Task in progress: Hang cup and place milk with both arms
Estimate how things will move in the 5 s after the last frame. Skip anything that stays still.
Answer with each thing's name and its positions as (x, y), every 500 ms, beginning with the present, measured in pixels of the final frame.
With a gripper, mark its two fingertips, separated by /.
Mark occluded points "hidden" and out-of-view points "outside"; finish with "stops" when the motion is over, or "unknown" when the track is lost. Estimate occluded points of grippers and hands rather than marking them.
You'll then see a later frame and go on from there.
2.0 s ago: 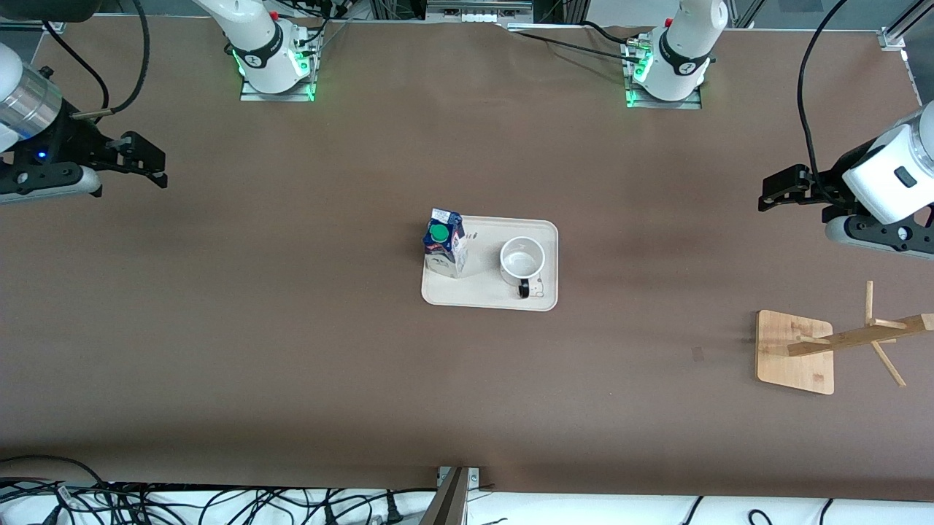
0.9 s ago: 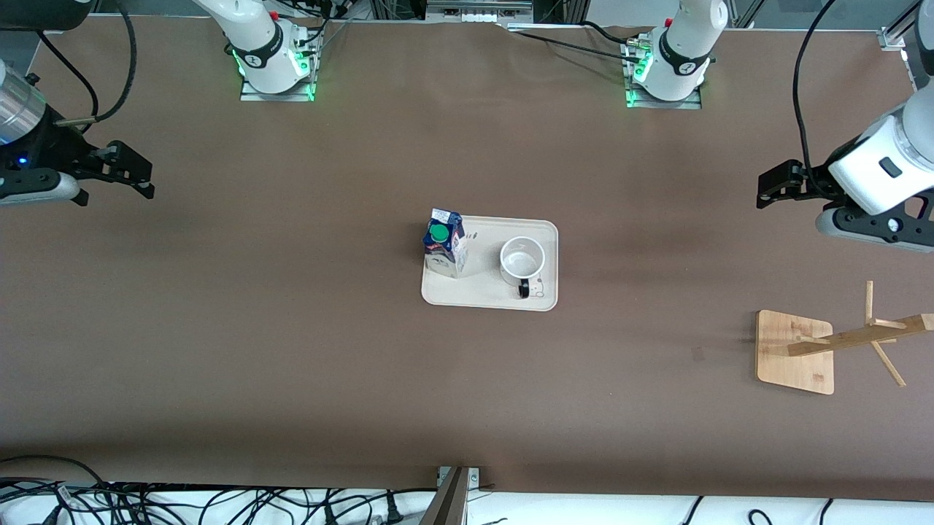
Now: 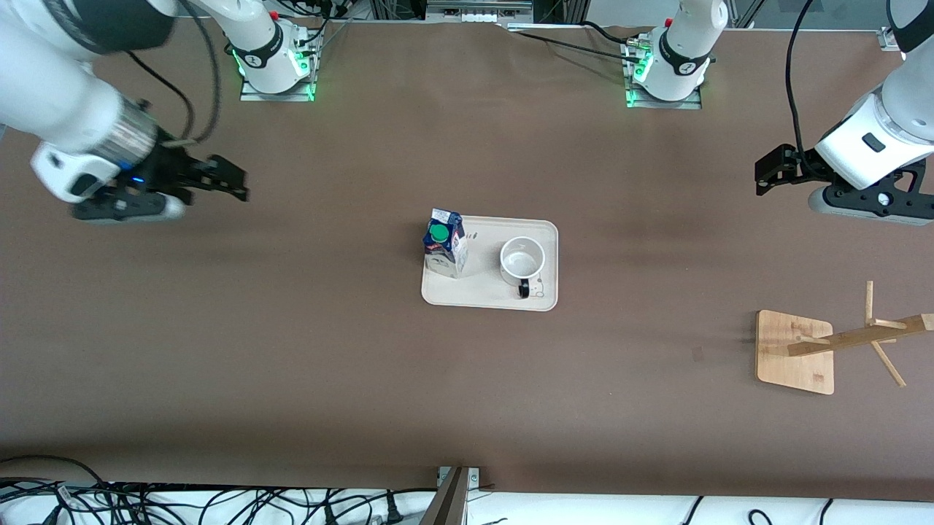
blue and white milk carton: (445, 242) (445, 242) (445, 242) (445, 242) (445, 242) (434, 245) (381, 257) (328, 270) (262, 269) (242, 258) (242, 258)
robot's left gripper: (761, 190)/(822, 198) (765, 191)/(827, 198) (755, 182)/(817, 188) (757, 181)/(818, 187) (756, 181)/(817, 187) (755, 181)/(816, 187) (751, 180)/(812, 187) (745, 179)/(805, 186) (673, 203)/(726, 218) (598, 257)/(648, 272) (487, 249)/(533, 243)
robot's right gripper: (193, 201)/(244, 198) (352, 234)/(397, 245) (419, 243)/(461, 256) (407, 240)/(449, 253) (414, 232)/(455, 244) (431, 228)/(453, 235) (424, 229)/(443, 235) (329, 246)/(352, 247) (223, 260)/(245, 258) (220, 252)/(242, 250) (203, 256)/(247, 253)

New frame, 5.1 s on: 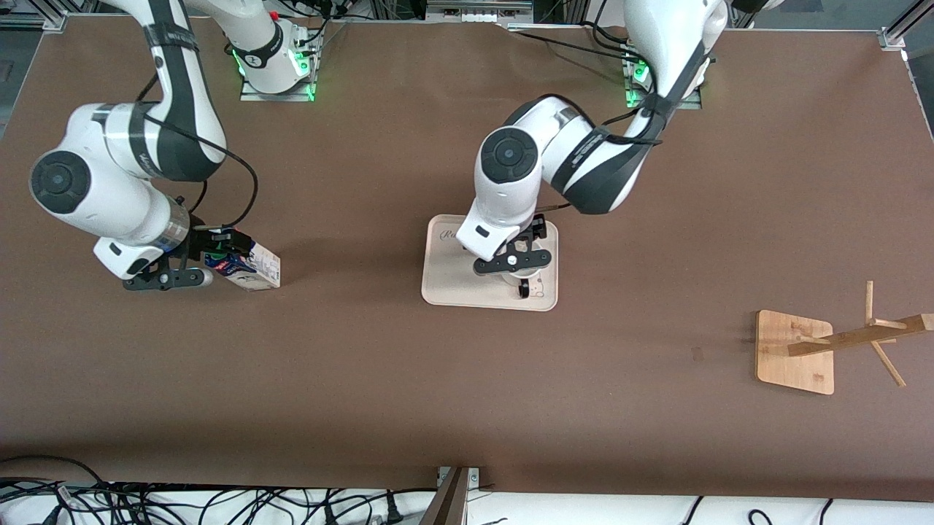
white smiley cup with black handle: (522, 262) (523, 262) (525, 263) (543, 294) (641, 321) (753, 312) (816, 303) (834, 303) (853, 302) (861, 305) (857, 312)
robot's left gripper: (482, 248)/(526, 242) (490, 260)/(522, 255) (503, 258)/(506, 257) (510, 278)/(513, 278) (628, 316)/(631, 315) (746, 284)/(750, 283) (808, 290)/(813, 289) (818, 290)/(822, 290) (843, 287)/(847, 287) (846, 287)/(857, 287) (806, 267)/(855, 269)
robot's right gripper: (200, 256)/(245, 253) (159, 233)/(210, 227) (125, 201)/(179, 193) (107, 191)/(164, 184) (106, 193)/(163, 186) (109, 197)/(168, 189) (114, 199)/(173, 190) (119, 199)/(178, 189) (119, 199)/(178, 189) (124, 202)/(184, 191) (129, 203)/(189, 192)

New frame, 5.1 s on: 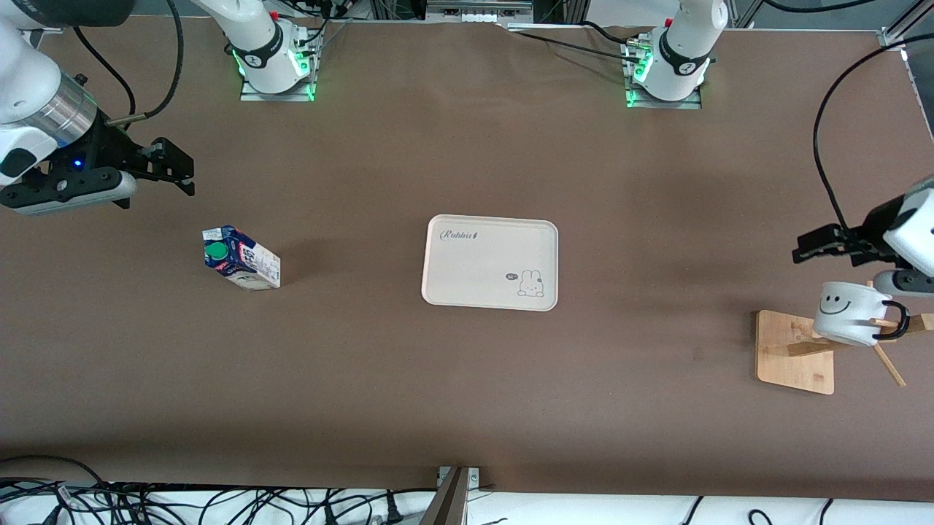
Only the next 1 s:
white smiley cup with black handle: (857, 314) (856, 339) (855, 337)
robot's left gripper: (797, 257)/(850, 261) (752, 232)/(807, 242) (765, 225)/(822, 232)

